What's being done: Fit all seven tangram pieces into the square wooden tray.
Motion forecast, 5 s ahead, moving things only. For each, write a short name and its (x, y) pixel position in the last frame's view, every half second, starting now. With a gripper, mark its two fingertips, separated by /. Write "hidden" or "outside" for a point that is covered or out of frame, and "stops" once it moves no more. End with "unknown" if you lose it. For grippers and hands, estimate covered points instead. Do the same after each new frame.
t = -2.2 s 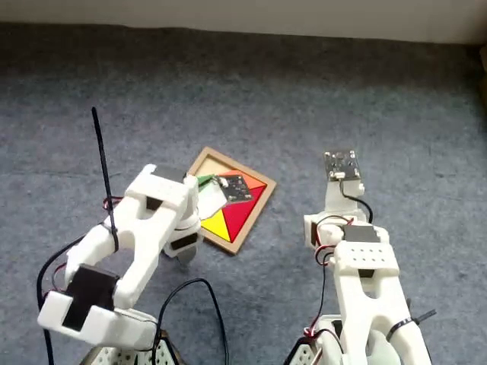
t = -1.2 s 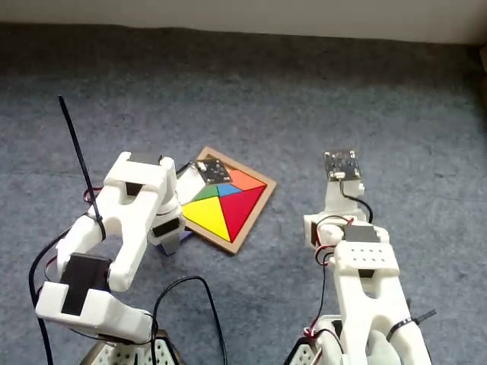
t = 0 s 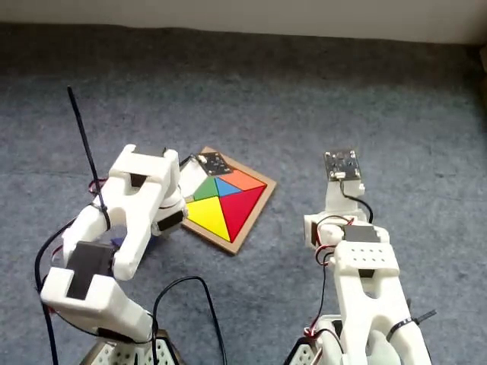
purple triangle tangram piece: (135, 244) (135, 244) (135, 244) (130, 234) (124, 222) (123, 219) (123, 218) (123, 216) (123, 215) (123, 214) hidden
left gripper: (149, 234)/(157, 241) (142, 230)/(151, 239) (131, 255)/(140, 264) (120, 249)/(129, 258) (109, 238)/(117, 246) (114, 225)/(125, 234) (107, 218)/(122, 245) (106, 214)/(122, 245) (108, 210)/(122, 241) (110, 207)/(123, 237) (141, 205)/(153, 232)

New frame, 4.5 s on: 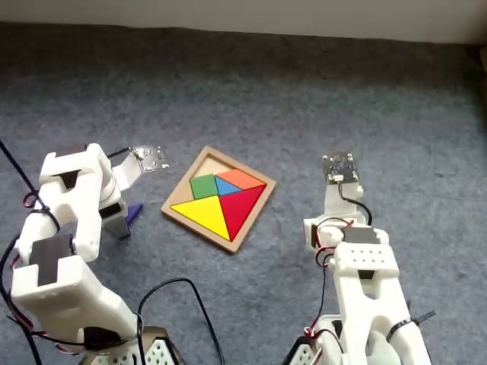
purple triangle tangram piece: (123, 214) hidden hidden hidden (212, 223) hidden (216, 210) (212, 200) (208, 190) (207, 186) (208, 177)
left gripper: (110, 207)/(123, 237) (141, 205)/(153, 232) (172, 203)/(182, 227) (197, 204)/(207, 225) (202, 214)/(211, 235) (197, 216)/(204, 236) (199, 209)/(207, 230) (203, 192)/(213, 211) (207, 178)/(218, 195) (211, 169)/(221, 185) (193, 169)/(205, 184)

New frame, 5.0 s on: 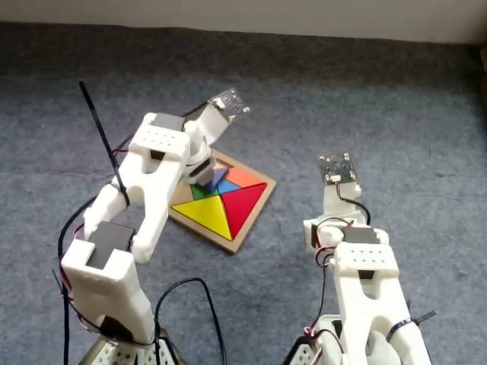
purple triangle tangram piece: (208, 177) (203, 167) (203, 166) (192, 171) hidden hidden hidden (185, 161) (189, 162) (201, 164) (209, 166)
left gripper: (193, 169)/(205, 184) (189, 159)/(203, 173) (192, 156)/(205, 169) (194, 159)/(208, 172) (200, 160)/(213, 171) (207, 160)/(218, 170) (193, 156)/(202, 164) (159, 150)/(166, 157) (168, 158)/(175, 166) (177, 158)/(185, 165) (198, 162)/(205, 169)

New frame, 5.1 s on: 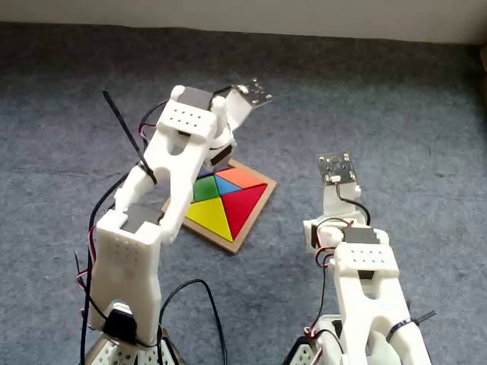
left gripper: (202, 163)/(210, 170) (194, 162)/(202, 169) (208, 162)/(215, 169) (194, 148)/(202, 155) (171, 174)/(180, 180) (148, 201)/(158, 205) (142, 223)/(151, 225) (143, 236)/(152, 238) (144, 248)/(153, 251) (146, 263)/(155, 265) (146, 263)/(155, 265)
right gripper: (326, 243)/(335, 243) (326, 243)/(335, 243) (326, 243)/(335, 243) (326, 243)/(335, 243) (323, 231)/(333, 230) (320, 219)/(330, 218) (319, 214)/(330, 213) (319, 214)/(330, 213) (313, 229)/(324, 227) (304, 254)/(314, 251) (304, 262)/(314, 259)

